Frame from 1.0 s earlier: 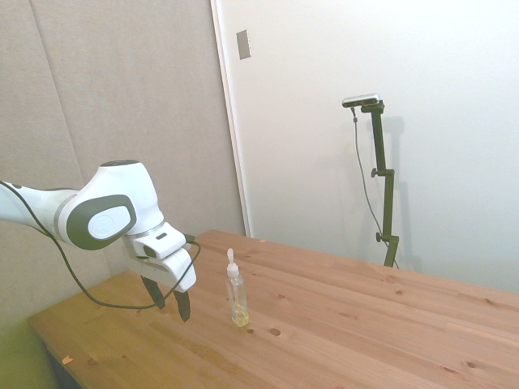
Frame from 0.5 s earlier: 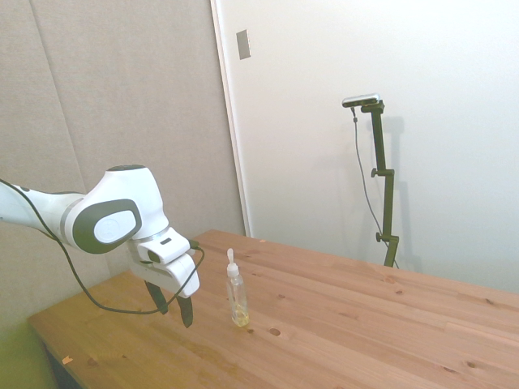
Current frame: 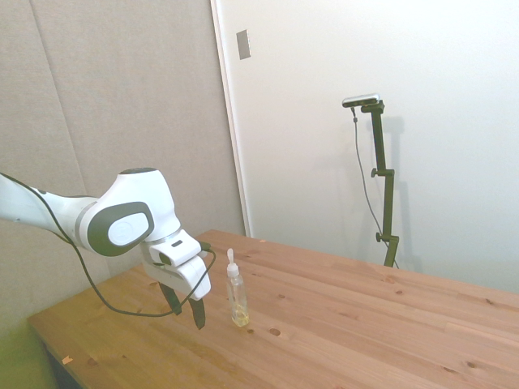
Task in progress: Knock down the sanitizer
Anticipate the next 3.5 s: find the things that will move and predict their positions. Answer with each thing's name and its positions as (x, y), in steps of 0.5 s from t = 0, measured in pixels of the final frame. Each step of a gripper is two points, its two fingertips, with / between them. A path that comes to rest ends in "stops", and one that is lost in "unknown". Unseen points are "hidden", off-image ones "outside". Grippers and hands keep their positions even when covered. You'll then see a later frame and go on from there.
clear sanitizer pump bottle: (237, 293) (237, 293) (237, 293) (238, 293) (253, 292) (267, 297) (281, 302) (281, 302)
gripper: (200, 322)/(180, 309) (212, 306)/(197, 297) (212, 301)/(206, 298) (220, 295)/(219, 295) (246, 281)/(246, 281) (270, 272)/(270, 272) (268, 272)/(268, 272) (241, 276)/(237, 274)

